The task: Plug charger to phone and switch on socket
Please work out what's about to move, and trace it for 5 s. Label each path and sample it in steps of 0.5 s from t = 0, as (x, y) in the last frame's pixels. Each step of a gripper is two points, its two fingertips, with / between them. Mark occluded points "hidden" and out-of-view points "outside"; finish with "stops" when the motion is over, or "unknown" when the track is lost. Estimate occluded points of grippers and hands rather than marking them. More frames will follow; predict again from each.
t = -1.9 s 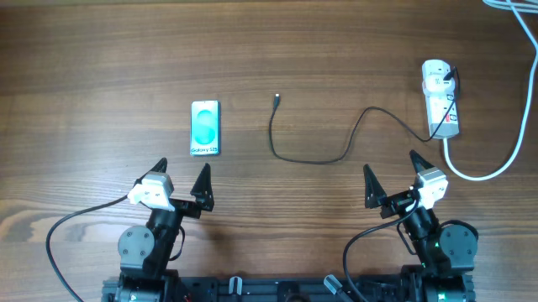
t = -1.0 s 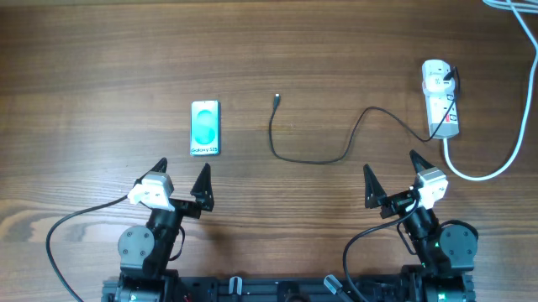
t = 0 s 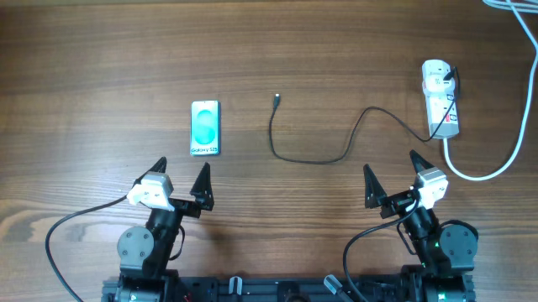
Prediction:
blue Galaxy S25 phone: (205, 128) (205, 128) (205, 128) (205, 128) (205, 128) (205, 128) (203, 128) (202, 128) (215, 124) (228, 120) (240, 116)
robot's left gripper: (164, 158)/(206, 164) (165, 159)/(206, 164) (157, 125)/(203, 129) (165, 88)/(210, 87) (171, 87)/(212, 85) (183, 119)/(217, 112) (188, 133)/(221, 128) (190, 133)/(219, 130) (190, 132)/(217, 129) (188, 116)/(215, 104) (236, 122)/(249, 100)
robot's right gripper: (367, 165)/(410, 151) (367, 165)/(410, 151) (376, 136)/(423, 122) (371, 102)/(415, 94) (363, 90)/(403, 90) stops

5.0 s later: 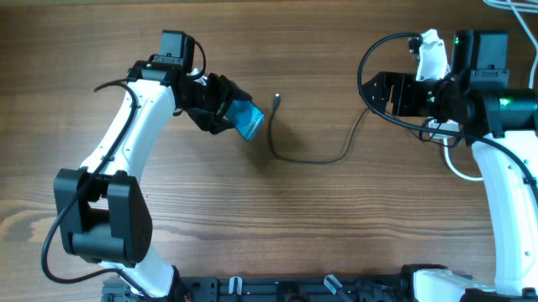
blue Galaxy S25 phone: (240, 116) (252, 113) (263, 110) (265, 109) (265, 109) (265, 109) (256, 110) (246, 112) stops
robot's left gripper: (236, 122)/(249, 100) (256, 123)/(262, 95) (262, 122)/(268, 93) (262, 122)/(268, 93) (262, 122)/(268, 93) (262, 122)/(268, 93) (247, 123)/(254, 97) (246, 123)/(253, 97) (246, 123)/(253, 97) (246, 123)/(253, 97) (244, 129)/(256, 87)
robot's right gripper: (362, 90)/(401, 92) (362, 90)/(401, 92) (362, 90)/(401, 92) (362, 90)/(401, 92) (362, 90)/(401, 92) (362, 90)/(401, 92) (335, 88)/(371, 87) (264, 107)/(291, 108) (248, 112)/(262, 113) (254, 111)/(257, 111) (258, 111)/(259, 111)

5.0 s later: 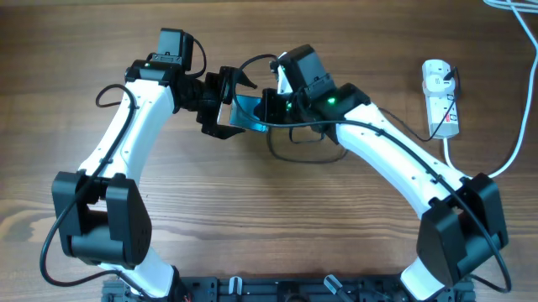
blue Galaxy S25 phone: (249, 113) (256, 83) (262, 52) (265, 34) (261, 52) (208, 59) (198, 59) (192, 59) stops
black charger cable: (350, 144) (350, 144) (350, 144) (350, 144) (350, 144) (350, 144) (350, 144) (349, 144) (352, 148) (358, 153) (361, 154)
robot's left gripper: (244, 129)/(256, 87) (257, 80)/(270, 50) (266, 39)/(269, 19) (266, 28)/(266, 27) (265, 48)/(265, 48) (200, 53)/(200, 52) (189, 52)/(189, 52) (190, 54)/(190, 54) stops
robot's right gripper: (258, 111)/(259, 111) (300, 58)/(301, 59) (276, 41)/(276, 42) (276, 38)/(277, 40) (279, 43)/(295, 67) (286, 83)/(312, 85) (277, 93)/(285, 94) (269, 101)/(277, 102) (274, 102)/(275, 102) (287, 114)/(287, 114) (288, 122)/(288, 121)

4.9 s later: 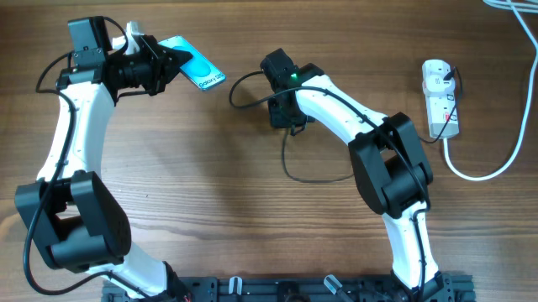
blue Galaxy S25 phone: (193, 62) (194, 62) (216, 59) (236, 58) (247, 61) (245, 57) stops
black charger cable: (361, 156) (361, 146) (350, 150) (341, 154) stops
robot's left gripper: (190, 58)/(190, 57) (192, 57)/(192, 57) (218, 42)/(218, 42) (240, 51)/(240, 50) (253, 54)/(253, 54) (242, 43)/(242, 43) (247, 47)/(247, 47) stops
robot's right gripper: (287, 122)/(289, 122) (285, 94)/(286, 94) (273, 124)/(273, 124) (259, 115)/(259, 115) (257, 116)/(257, 116) (256, 111)/(256, 111) (255, 110)/(256, 110) (255, 110)/(255, 110) (255, 111)/(255, 111) (257, 109)/(257, 109) (258, 107)/(258, 107)

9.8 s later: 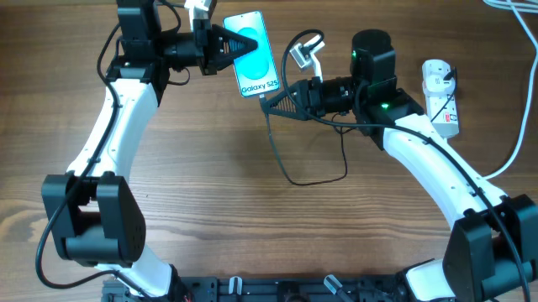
blue Galaxy S25 phone: (251, 55) (251, 53) (250, 51) (250, 50) (250, 49) (251, 50) (251, 50) (250, 49) (251, 49) (255, 55) (258, 74)
robot's left gripper: (256, 46)/(256, 46) (255, 46)/(256, 46) (254, 44)/(254, 44) (255, 42)/(255, 42) (254, 41)/(254, 41) (255, 44)/(255, 43) (257, 45)/(257, 45) (256, 42)/(256, 42) (255, 41)/(255, 41) (260, 45)/(260, 44) (264, 67)/(265, 67)
robot's right gripper: (264, 108)/(264, 108) (266, 106)/(266, 107) (265, 103)/(265, 103) (265, 101)/(265, 101) (265, 99)/(265, 99) (265, 103)/(265, 103) (266, 102)/(266, 103) (264, 99)/(264, 99) (264, 98)/(264, 99) (266, 98)/(266, 99) (267, 91)/(270, 93)

